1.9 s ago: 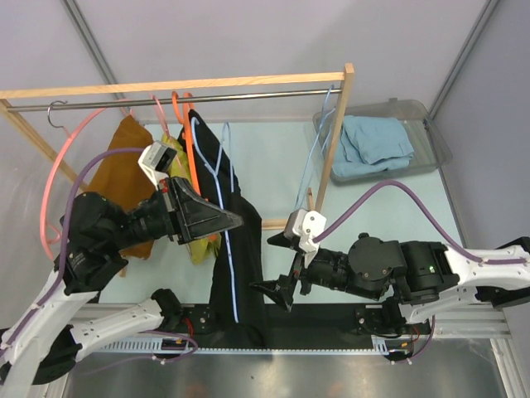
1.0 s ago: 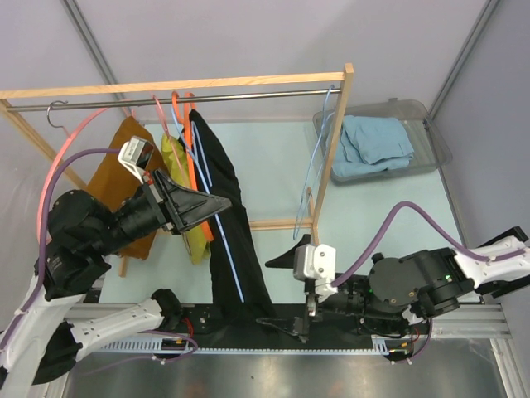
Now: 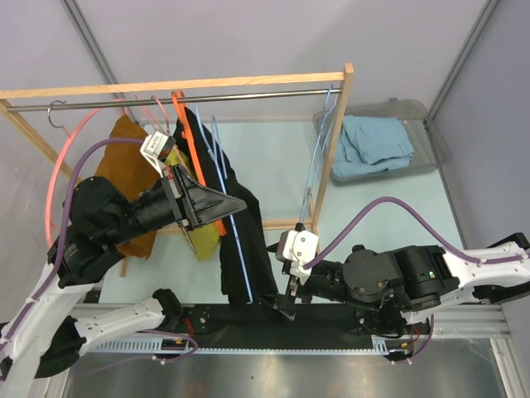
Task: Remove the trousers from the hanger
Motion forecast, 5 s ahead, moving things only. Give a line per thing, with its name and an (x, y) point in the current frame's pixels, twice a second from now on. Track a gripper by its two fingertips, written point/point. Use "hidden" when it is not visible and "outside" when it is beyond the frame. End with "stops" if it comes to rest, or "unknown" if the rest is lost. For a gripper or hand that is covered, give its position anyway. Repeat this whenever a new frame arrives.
black trousers: (247, 250) (246, 252) (242, 252) (242, 251) (247, 256) (255, 256) (262, 247) (263, 249) (257, 256) (241, 260) (247, 258)
light blue wire hanger: (227, 201) (228, 202) (225, 201) (223, 202) (230, 208) (226, 203) (226, 194) (224, 197) (215, 208) (215, 212) (229, 209)
robot's left gripper: (244, 203)/(244, 203) (246, 206)/(246, 206) (242, 204)/(242, 204) (241, 203)/(241, 203) (249, 211)/(249, 211) (242, 214)/(242, 214) (235, 210)/(235, 210) (233, 214)/(233, 214) (231, 221)/(231, 221) (233, 228)/(233, 228) (245, 220)/(245, 220)
robot's right gripper: (254, 290)/(267, 248) (258, 290)/(270, 249) (245, 294)/(260, 252) (243, 277)/(254, 254) (251, 272)/(251, 271) (264, 273)/(264, 272) (275, 260)/(276, 259) (277, 267)/(277, 265) (267, 277)/(271, 266) (260, 304)/(272, 260) (250, 307)/(262, 270)

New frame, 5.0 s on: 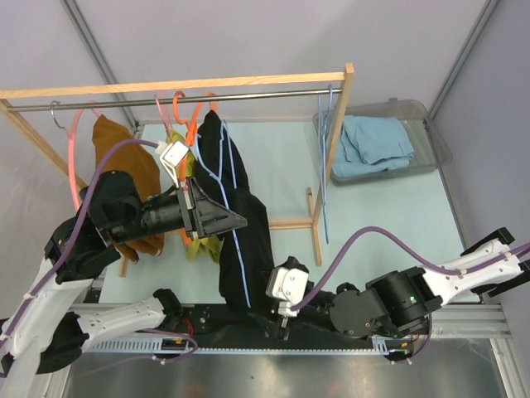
black trousers: (247, 259) (246, 251) (243, 251) (241, 251) (244, 260) (258, 247) (259, 225) (257, 204) (303, 164) (339, 130) (370, 128)
light blue wire hanger: (229, 209) (228, 204) (227, 204) (225, 205) (222, 205) (227, 203) (228, 199) (222, 202) (216, 216) (215, 223) (218, 225)
robot's left gripper: (245, 220)/(245, 220) (245, 220)/(245, 220) (245, 219)/(245, 219) (244, 220)/(244, 220) (239, 220)/(239, 220) (241, 221)/(241, 221) (237, 220)/(237, 220) (232, 223)/(232, 223) (226, 244)/(226, 244) (229, 248)/(229, 248) (231, 249)/(231, 249)
robot's right gripper: (250, 310)/(262, 271) (252, 293)/(258, 274) (252, 288)/(257, 274) (253, 276)/(253, 275) (265, 267)/(265, 267) (273, 253)/(273, 253) (282, 216)/(282, 215) (249, 205)/(249, 205) (355, 105)/(356, 104) (395, 61)/(396, 61) (453, 51)/(454, 51)

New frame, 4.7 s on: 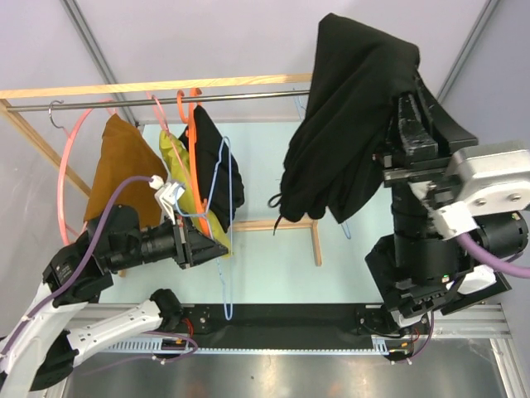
black trousers: (351, 121) (378, 131) (404, 140) (397, 131) (404, 138) (384, 139) (379, 140) stops
light blue wire hanger: (215, 224) (219, 225) (223, 227) (223, 226) (226, 221) (233, 213) (232, 210) (223, 208) (224, 204) (230, 203) (235, 200)
robot's left gripper: (229, 248)/(229, 248) (232, 250)/(232, 250) (236, 251)/(236, 251) (235, 253)/(235, 253) (236, 250)/(236, 250) (243, 244)/(243, 244) (243, 240)/(243, 240) (237, 235)/(237, 235) (239, 230)/(239, 230) (244, 227)/(244, 227) (248, 223)/(248, 223)
robot's right gripper: (409, 56)/(410, 55) (465, 58)/(466, 58) (481, 70)/(482, 70) (452, 80)/(453, 81) (442, 96)/(442, 96) (376, 112)/(376, 112) (348, 124)/(369, 122) (382, 129)/(412, 139) (370, 198)/(398, 200) (371, 221)/(390, 210) (337, 204)/(348, 191)

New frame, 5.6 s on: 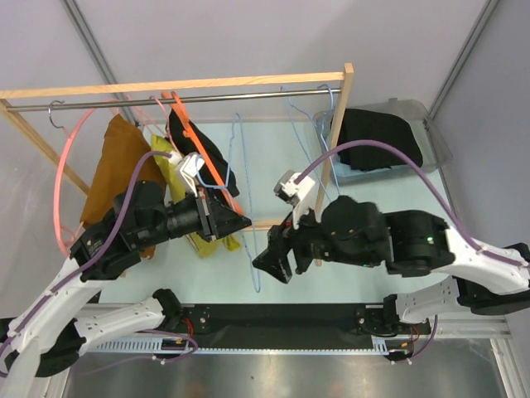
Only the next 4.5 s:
light blue wire hanger: (237, 197) (229, 199) (231, 212) (244, 197) (253, 181) (255, 164) (255, 162) stops
robot's left gripper: (250, 220)/(250, 220) (243, 224)/(243, 224) (234, 227)/(239, 230) (208, 225)/(213, 236) (176, 225)/(179, 240) (172, 227)/(175, 242) (176, 232)/(180, 247) (184, 234)/(189, 248) (191, 237)/(197, 249) (201, 246)/(208, 256)
robot's right gripper: (255, 260)/(271, 240) (235, 260)/(244, 251) (238, 254)/(238, 254) (245, 244)/(245, 244) (256, 220)/(256, 220) (253, 200)/(253, 200) (249, 207)/(259, 204) (241, 237)/(273, 221) (251, 264)/(281, 245) (256, 283)/(282, 264)

